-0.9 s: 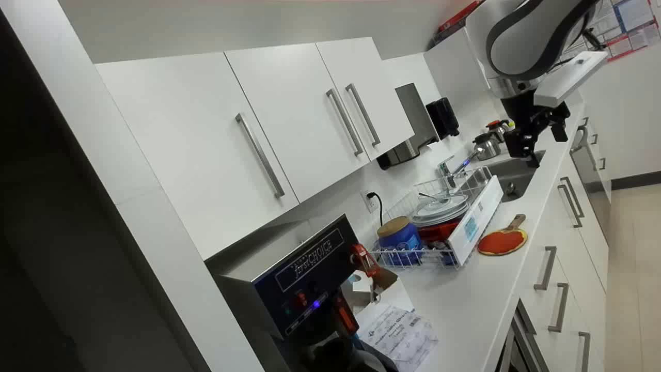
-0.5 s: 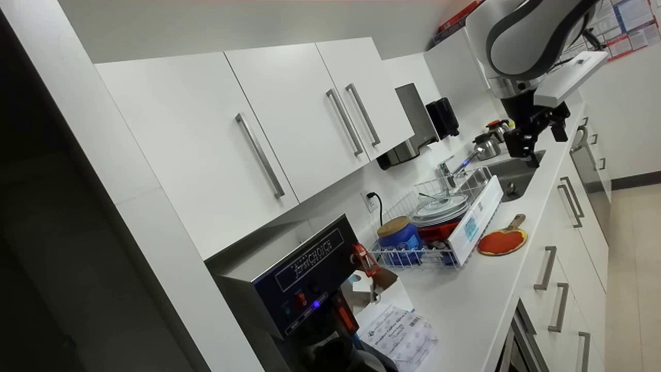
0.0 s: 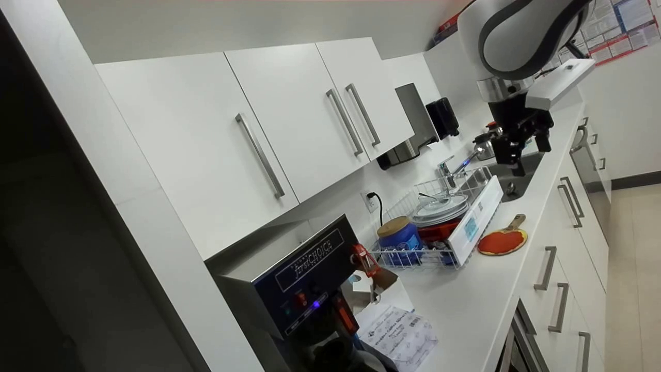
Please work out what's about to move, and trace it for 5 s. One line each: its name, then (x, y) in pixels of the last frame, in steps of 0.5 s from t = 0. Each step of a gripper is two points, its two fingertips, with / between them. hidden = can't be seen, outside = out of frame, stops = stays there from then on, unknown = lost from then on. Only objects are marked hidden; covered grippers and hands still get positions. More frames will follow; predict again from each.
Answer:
gripper: (543, 151)/(521, 174) (530, 180)/(509, 202) (524, 187)/(504, 211) (497, 201)/(478, 228) (446, 233)/(418, 264) (393, 264)/(359, 296) (376, 277)/(340, 310) (365, 288)/(343, 308) (340, 303)/(339, 303) (325, 300)/(325, 301) (326, 297)/(325, 297)

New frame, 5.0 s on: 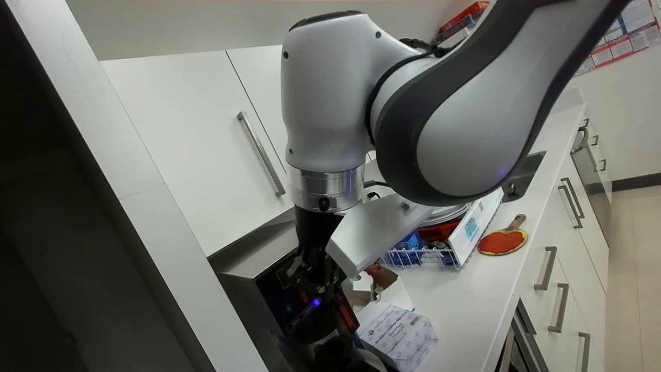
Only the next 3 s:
gripper: (326, 297)/(325, 297) (322, 297)/(321, 298) (310, 302)/(310, 302) (305, 299)/(305, 299) (302, 296)/(301, 297) (300, 297)/(299, 297) (316, 291)/(315, 292)

